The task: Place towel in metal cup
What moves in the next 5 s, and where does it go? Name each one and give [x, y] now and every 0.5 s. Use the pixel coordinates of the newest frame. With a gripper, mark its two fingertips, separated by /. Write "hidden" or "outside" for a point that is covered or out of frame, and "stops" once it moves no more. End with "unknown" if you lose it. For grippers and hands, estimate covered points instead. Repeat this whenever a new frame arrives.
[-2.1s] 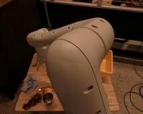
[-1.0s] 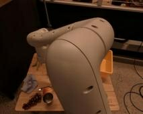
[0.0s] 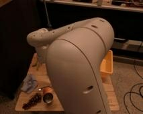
robot's right gripper: [39, 70]/[56, 68] [39, 69]/[56, 68] [39, 67]/[55, 68] [33, 68]/[50, 68] [29, 71]/[45, 69] [24, 76]/[41, 72] [23, 79]/[39, 75] [21, 82]/[37, 77] [20, 85]/[35, 79] [20, 86]/[36, 79] [20, 86]/[36, 80]

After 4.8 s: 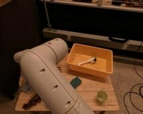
light blue towel: [29, 84] [29, 84] [27, 87] [29, 87] [30, 81] [37, 79] [41, 79] [43, 78] [42, 78] [45, 82] [46, 89]
robot's right gripper: [20, 86]/[36, 80] [21, 87]/[36, 80] [24, 86]/[33, 83] [29, 84]/[30, 84] [31, 78]/[32, 77] [40, 75]/[41, 75] [43, 76]/[44, 75] [44, 76]/[46, 76] [46, 76]/[47, 76] [46, 79]/[47, 79] [50, 87]/[51, 87]

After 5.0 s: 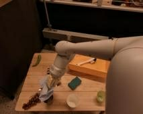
light blue towel: [46, 89] [47, 99] [47, 100] [46, 101] [45, 100] [45, 99] [45, 98] [45, 97] [45, 98] [45, 99] [45, 101]
robot's right gripper: [50, 87]/[51, 87] [50, 96]/[51, 96] [51, 98]/[52, 98] [50, 99]/[51, 99] [47, 98]/[48, 98] [47, 96]/[48, 96] [48, 95]/[48, 94] [45, 96]/[51, 93] [41, 98]/[54, 91] stops

